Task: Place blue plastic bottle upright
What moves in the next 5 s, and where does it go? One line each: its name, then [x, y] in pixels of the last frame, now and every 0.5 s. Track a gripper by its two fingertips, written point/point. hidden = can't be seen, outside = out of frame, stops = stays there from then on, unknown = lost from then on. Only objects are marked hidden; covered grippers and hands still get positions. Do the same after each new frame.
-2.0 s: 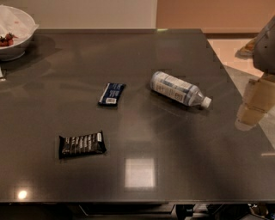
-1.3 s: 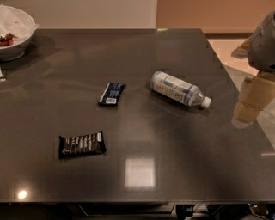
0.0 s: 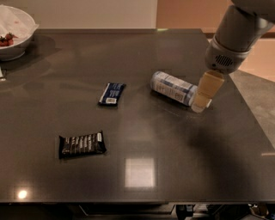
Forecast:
clear plastic bottle with blue and white label: [179, 89] [179, 89] [179, 89] [179, 89] [178, 90] [178, 90] [178, 88] [179, 78] [181, 72] [183, 70] [184, 72]
robot gripper: [197, 110]/[207, 64] [188, 110]/[201, 68] [179, 110]/[194, 72] [178, 111]/[192, 75] [181, 107]/[191, 85] [183, 104]/[191, 87] [185, 102]/[192, 85] [190, 90]/[192, 73] [196, 81]/[190, 62] [199, 75]/[187, 55] [202, 70]/[184, 53]

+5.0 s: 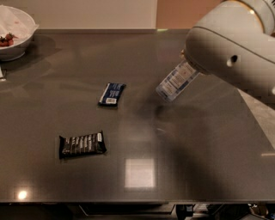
clear plastic bottle with blue and white label: [184, 72] [182, 72] [182, 70] [181, 67] [181, 64] [174, 64] [170, 64] [170, 64] [169, 68] [170, 71] [170, 71]
robot gripper: [202, 70]/[184, 53] [200, 69]/[182, 53] [198, 66]/[180, 51] [196, 62]/[178, 49] [193, 58]/[177, 48] [185, 57]/[169, 50] [180, 57]/[161, 55] [180, 57]/[160, 58] [179, 60]/[159, 63] [180, 63]/[159, 66] [180, 63]/[159, 66]

